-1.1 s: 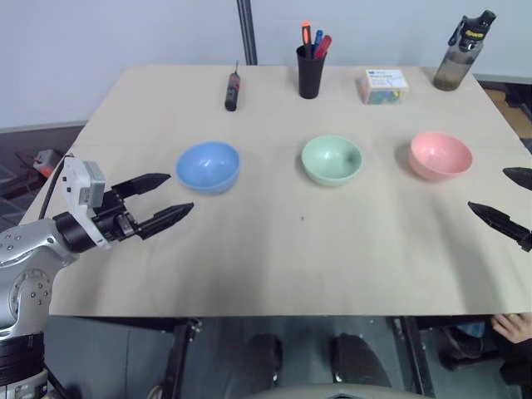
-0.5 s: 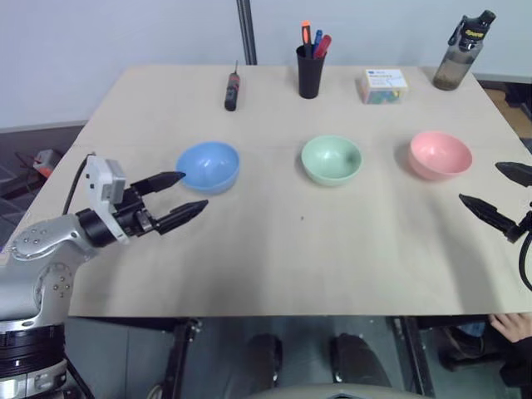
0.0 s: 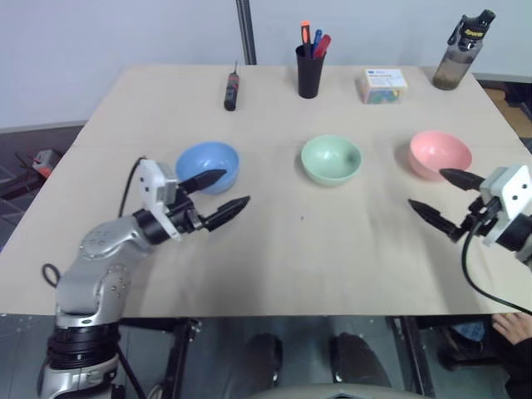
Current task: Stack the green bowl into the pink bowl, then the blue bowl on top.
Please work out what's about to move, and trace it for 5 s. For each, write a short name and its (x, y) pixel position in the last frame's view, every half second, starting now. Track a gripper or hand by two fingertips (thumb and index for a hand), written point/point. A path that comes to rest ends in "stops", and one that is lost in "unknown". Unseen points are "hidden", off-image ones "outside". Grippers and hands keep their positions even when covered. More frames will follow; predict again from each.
pink bowl: (440, 155) (440, 155) (440, 155) (440, 155) (433, 159) (374, 196) (371, 211) stops
left gripper: (227, 171)/(250, 197) (249, 175)/(274, 198) (249, 181)/(270, 212) (248, 186)/(265, 227) (244, 186)/(260, 228) (228, 183)/(245, 220) (228, 181)/(244, 219) (233, 176)/(249, 215) (243, 162)/(258, 203) (296, 140)/(293, 181) (319, 154)/(307, 186)
right gripper: (407, 199)/(439, 171) (363, 204)/(388, 173) (381, 190)/(402, 166) (406, 175)/(422, 160) (407, 179)/(415, 173) (358, 222)/(364, 216) (351, 248)/(358, 233) (342, 246)/(357, 208) (334, 186)/(356, 152) (380, 212)/(411, 178) (406, 216)/(448, 183)
human hand: (522, 313)/(495, 315) (517, 313)/(493, 315) (514, 313)/(490, 315) (512, 313)/(490, 316) (524, 341)/(508, 353) outside outside outside outside outside outside

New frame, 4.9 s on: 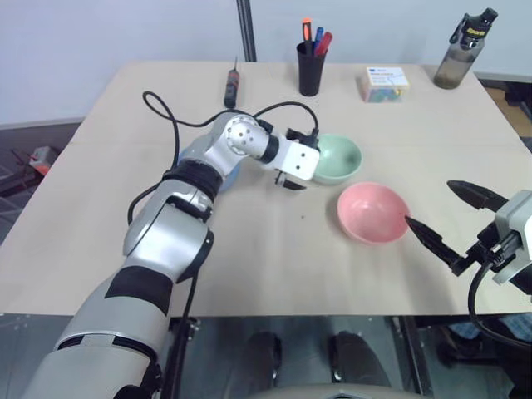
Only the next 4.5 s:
green bowl: (331, 160) (327, 154) (374, 143) (374, 202) (377, 212) stops
blue bowl: (208, 167) (208, 167) (208, 167) (208, 167) (208, 167) (208, 167) (209, 154) (301, 150) (373, 177) (382, 211)
left gripper: (320, 150)/(306, 188) (317, 170)/(313, 177) (349, 173)/(347, 180) (378, 180)/(354, 214) (267, 148)/(272, 183) (218, 164)/(224, 194) (221, 173)/(223, 180) (298, 181)/(302, 189) (358, 183)/(357, 196) (373, 177)/(367, 195)
right gripper: (405, 216)/(446, 183) (410, 215)/(455, 184) (425, 229)/(470, 195) (429, 249)/(470, 210) (388, 240)/(419, 194) (366, 230)/(386, 184) (366, 232)/(387, 186) (383, 233)/(410, 191) (412, 249)/(445, 212) (414, 249)/(450, 213)

